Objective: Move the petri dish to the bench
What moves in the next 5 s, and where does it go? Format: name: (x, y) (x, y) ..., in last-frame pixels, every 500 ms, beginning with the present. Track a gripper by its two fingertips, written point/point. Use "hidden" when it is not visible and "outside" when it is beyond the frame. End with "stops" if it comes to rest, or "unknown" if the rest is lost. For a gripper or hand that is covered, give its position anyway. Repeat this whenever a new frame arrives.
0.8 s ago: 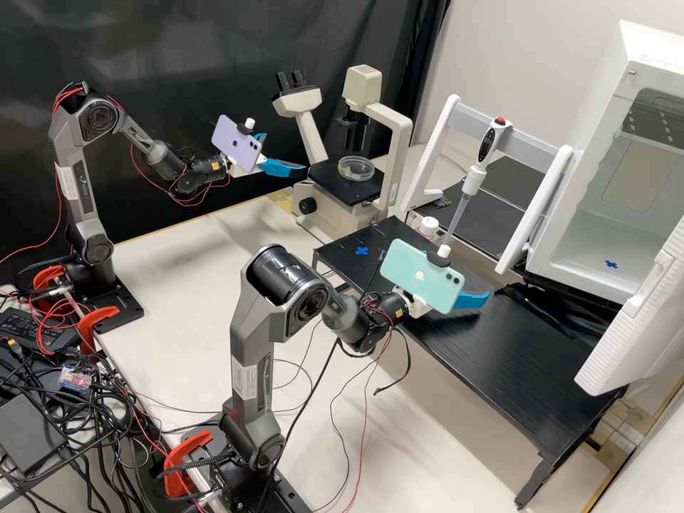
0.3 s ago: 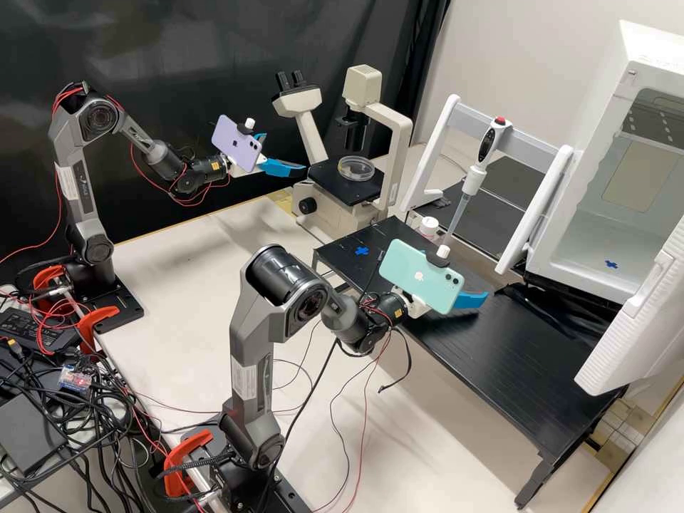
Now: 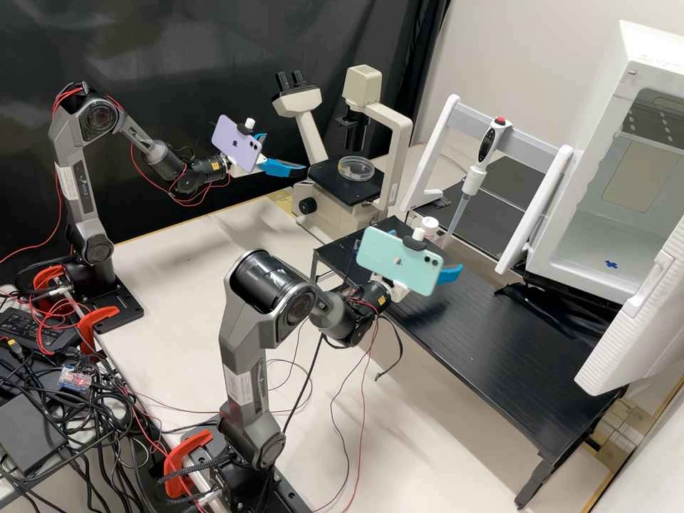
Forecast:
robot's right gripper: (464, 271)/(398, 235) (412, 209)/(340, 194) (376, 170)/(305, 168) (376, 162)/(309, 161) (384, 155)/(320, 152) (388, 171)/(328, 162) (374, 170)/(346, 165) (374, 171)/(346, 165) (372, 177)/(344, 172) (371, 177)/(343, 172) (378, 180)/(349, 175)

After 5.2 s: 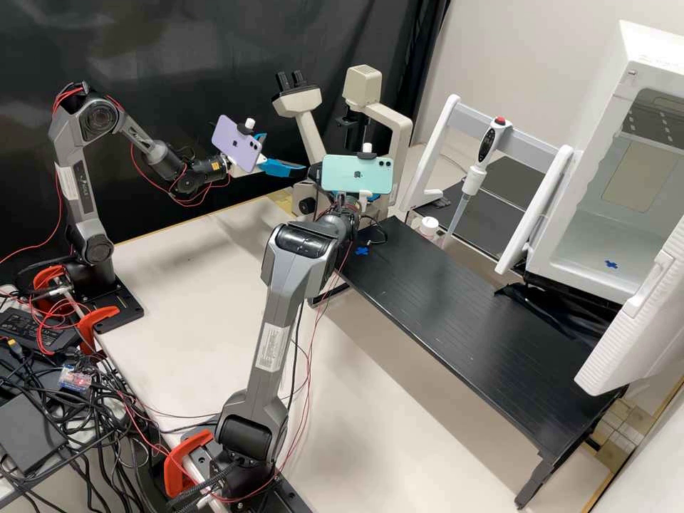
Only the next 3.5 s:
robot's right gripper: (379, 180)/(350, 176) (392, 179)/(360, 174) (402, 207)/(369, 202) (384, 239)/(351, 236) (390, 249)/(352, 244) (403, 262)/(331, 253) (411, 257)/(337, 248) (468, 313)/(402, 268)

